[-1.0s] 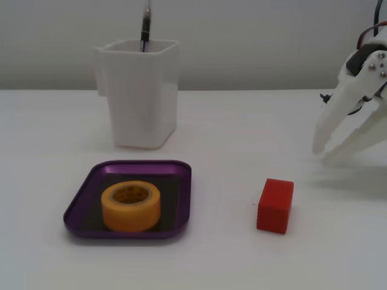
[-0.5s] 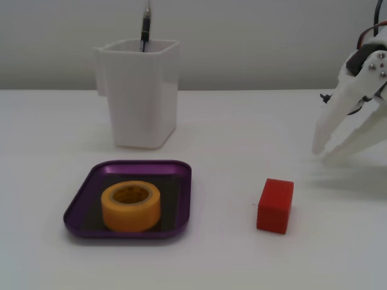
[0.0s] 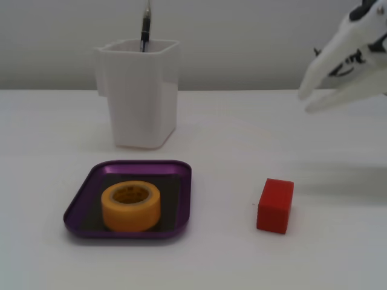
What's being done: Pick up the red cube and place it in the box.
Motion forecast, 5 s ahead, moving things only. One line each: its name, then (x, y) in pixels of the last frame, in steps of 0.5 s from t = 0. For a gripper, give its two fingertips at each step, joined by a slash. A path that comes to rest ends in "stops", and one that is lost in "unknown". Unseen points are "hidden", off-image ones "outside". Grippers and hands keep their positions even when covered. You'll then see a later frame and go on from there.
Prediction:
red cube: (275, 205) (275, 205) (275, 205) (275, 205) (275, 205) (275, 178) (213, 135) (160, 147) (156, 166) (146, 173) (141, 176)
gripper: (306, 94)/(304, 92) (312, 111)/(310, 109) (314, 198)/(275, 187) (298, 200)/(253, 185) (306, 228)/(261, 217) (301, 224)/(290, 221) (175, 95)/(168, 88) (160, 171)/(153, 167) (165, 182)/(158, 179) (140, 127)/(118, 111) outside

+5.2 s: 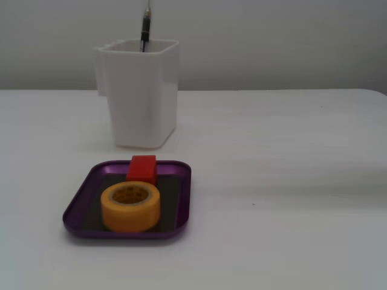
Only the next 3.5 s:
gripper: outside (305, 126)/(289, 108) (324, 181)/(304, 168) (332, 183)/(330, 182) stops

